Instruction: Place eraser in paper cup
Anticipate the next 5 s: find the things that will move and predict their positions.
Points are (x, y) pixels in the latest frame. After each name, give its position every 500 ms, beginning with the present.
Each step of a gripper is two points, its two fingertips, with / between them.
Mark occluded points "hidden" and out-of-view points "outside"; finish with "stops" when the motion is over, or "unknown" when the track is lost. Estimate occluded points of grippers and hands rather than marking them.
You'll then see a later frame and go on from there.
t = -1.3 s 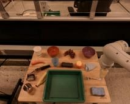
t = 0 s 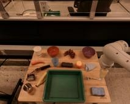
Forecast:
robot's right gripper: (102, 76)/(98, 61) (102, 76)/(98, 61) (102, 76)/(98, 61) (102, 76)/(98, 61) (100, 75)/(95, 60) (99, 75)/(94, 60) (95, 75)/(90, 60) (95, 74)/(89, 60) (92, 73)/(86, 59) (89, 72)/(83, 58) (87, 70)/(81, 57)

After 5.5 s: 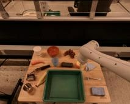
robot's right gripper: (81, 68)/(74, 56) (76, 66)/(69, 54) (73, 66)/(67, 54) (71, 65)/(66, 54) (70, 65)/(65, 54) (69, 65)/(64, 54) (69, 66)/(65, 55) (70, 66)/(66, 55) (70, 67)/(66, 57) (70, 68)/(66, 58) (70, 67)/(66, 59)

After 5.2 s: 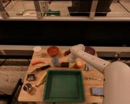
black rectangular eraser: (67, 65) (67, 64) (68, 62) (67, 59) (63, 57) (60, 55) (56, 53) (55, 52) (54, 51) (53, 50) (52, 49)
robot's right gripper: (69, 67)/(67, 60) (69, 64)/(68, 62) (70, 61)/(69, 59) (70, 58)/(69, 55) (66, 56)/(65, 53) (59, 53)/(58, 50) (56, 51)/(56, 50) (58, 50)/(57, 49) (57, 49)/(56, 48) (55, 48)/(55, 47) (54, 47)/(54, 46)

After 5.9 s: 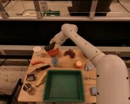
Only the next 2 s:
black rectangular eraser: (50, 47) (49, 46) (48, 45) (45, 44) (42, 44)
robot's right gripper: (52, 45)/(51, 45) (50, 45)/(50, 44) (49, 44)/(48, 43) (45, 42)/(44, 42) (43, 42)/(42, 41)

